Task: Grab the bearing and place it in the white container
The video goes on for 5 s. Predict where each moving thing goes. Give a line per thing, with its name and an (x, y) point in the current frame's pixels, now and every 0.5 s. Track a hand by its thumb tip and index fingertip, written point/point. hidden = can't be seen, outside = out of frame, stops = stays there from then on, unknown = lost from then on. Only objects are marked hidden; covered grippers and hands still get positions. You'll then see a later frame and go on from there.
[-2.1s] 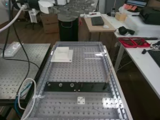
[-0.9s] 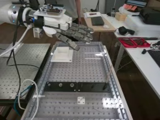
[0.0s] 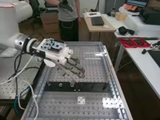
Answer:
five-fingered robot hand: (74, 83)/(83, 76) (76, 91)/(85, 87) (74, 95)/(81, 91) (73, 97)/(79, 92) (71, 98)/(78, 94) (71, 100)/(77, 96) (71, 100)/(77, 96) (72, 99)/(77, 95) (71, 99)/(76, 96) (71, 101)/(76, 96) (71, 101)/(76, 96)
human hand, black glove on the left: (70, 10)/(72, 12) (70, 14)/(72, 16) (69, 16)/(71, 17) (69, 17)/(71, 18) (69, 17)/(71, 19) (70, 18)/(71, 19) (70, 18)/(72, 20) (70, 19)/(72, 20) (70, 19)/(72, 21) stops

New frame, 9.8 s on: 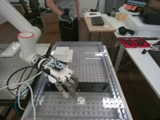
silver metal bearing: hidden hidden hidden hidden (76, 81) (74, 69) (71, 53) (67, 45) (64, 42) (65, 43) (66, 48)
five-fingered robot hand: (70, 100)/(73, 98) (70, 100)/(74, 97) (70, 100)/(74, 97) (71, 97)/(74, 94) (73, 86)/(77, 84) (72, 69)/(76, 68) (69, 52)/(72, 53) (66, 44)/(68, 45) (64, 41)/(66, 42) (64, 42)/(66, 43) (65, 47)/(67, 47)
human hand, black glove on the left: (70, 21)/(71, 23) (70, 21)/(72, 23) (70, 21)/(72, 23) (70, 19)/(72, 20) (70, 13)/(72, 15) (69, 8)/(70, 9) (67, 4)/(68, 5) (64, 3)/(66, 5) (63, 4)/(64, 6) (63, 6)/(64, 8) (63, 9)/(65, 11)
human hand, bare on the right: (78, 22)/(80, 25) (78, 22)/(80, 25) (78, 22)/(80, 25) (79, 22)/(80, 25) (79, 23)/(80, 25) (79, 23)/(80, 25) (78, 23)/(79, 25) (77, 23)/(78, 25) (74, 23)/(75, 25) (73, 23)/(74, 25) (73, 22)/(74, 25)

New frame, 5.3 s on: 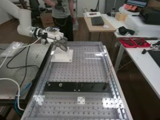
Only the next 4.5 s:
five-fingered robot hand: (66, 50)/(67, 51) (65, 53)/(67, 53) (63, 55)/(66, 54) (63, 50)/(67, 49) (67, 39)/(74, 36) (75, 30)/(85, 23) (86, 33)/(95, 25) (92, 34)/(101, 26) (94, 34)/(102, 26) (94, 33)/(102, 25)
human hand, bare on the right: (73, 22)/(74, 24) (74, 22)/(74, 24) (74, 22)/(74, 24) (78, 20)/(80, 21) (86, 20)/(90, 20) (92, 22)/(97, 21) (92, 22)/(97, 21) outside outside outside

